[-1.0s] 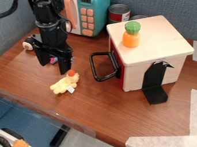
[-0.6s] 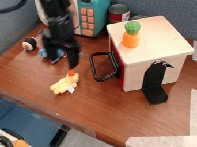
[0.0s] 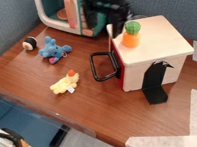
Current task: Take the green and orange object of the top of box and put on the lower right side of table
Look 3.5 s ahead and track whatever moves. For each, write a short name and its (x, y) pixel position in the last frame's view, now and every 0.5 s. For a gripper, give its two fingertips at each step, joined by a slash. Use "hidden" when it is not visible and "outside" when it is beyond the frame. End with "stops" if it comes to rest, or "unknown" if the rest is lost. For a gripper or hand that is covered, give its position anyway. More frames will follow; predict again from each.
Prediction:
green and orange toy pineapple: (132, 35) (132, 35) (132, 35) (131, 36) (110, 37) (103, 78) (108, 101) (111, 108)
black robot gripper: (91, 28)/(115, 37) (111, 26)/(135, 36) (119, 25)/(143, 34) (122, 32)/(139, 39) (100, 34)/(117, 41) (94, 74)/(109, 84) (99, 94)/(113, 107) (98, 98)/(114, 114)

